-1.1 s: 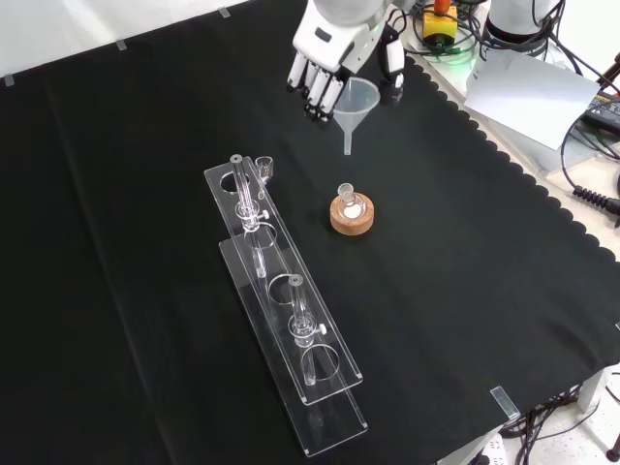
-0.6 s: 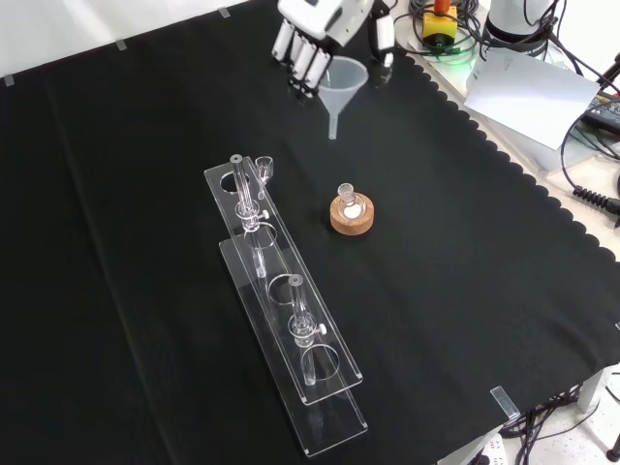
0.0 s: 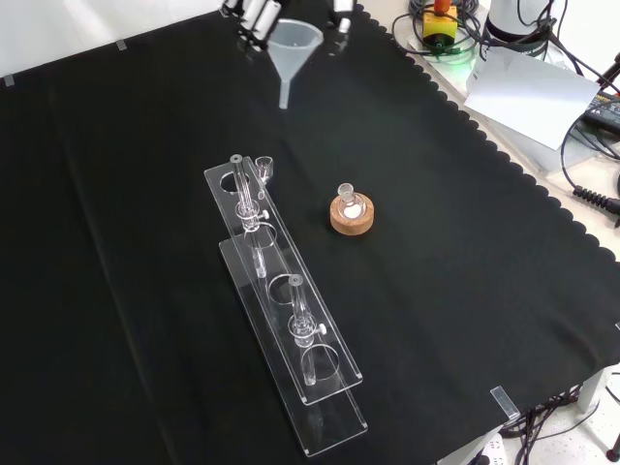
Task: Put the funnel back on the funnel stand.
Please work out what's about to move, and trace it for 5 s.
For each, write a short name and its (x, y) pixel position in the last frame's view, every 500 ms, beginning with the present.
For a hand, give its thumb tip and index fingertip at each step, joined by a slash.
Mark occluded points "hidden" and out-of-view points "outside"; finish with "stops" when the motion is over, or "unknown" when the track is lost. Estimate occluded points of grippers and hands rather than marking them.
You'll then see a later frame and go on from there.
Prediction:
translucent plastic funnel: (292, 52) (263, 69) (260, 103) (257, 109) (252, 116) (246, 124) (241, 134) (237, 143) (235, 151) (231, 161) (231, 169)
five-fingered robot hand: (334, 49)/(252, 57) (305, 67)/(224, 74) (303, 100)/(220, 112) (300, 106)/(218, 120) (294, 112)/(214, 128) (287, 120)/(207, 138) (280, 130)/(204, 149) (277, 139)/(202, 159) (275, 146)/(200, 167) (269, 153)/(195, 175) (281, 147)/(200, 171)

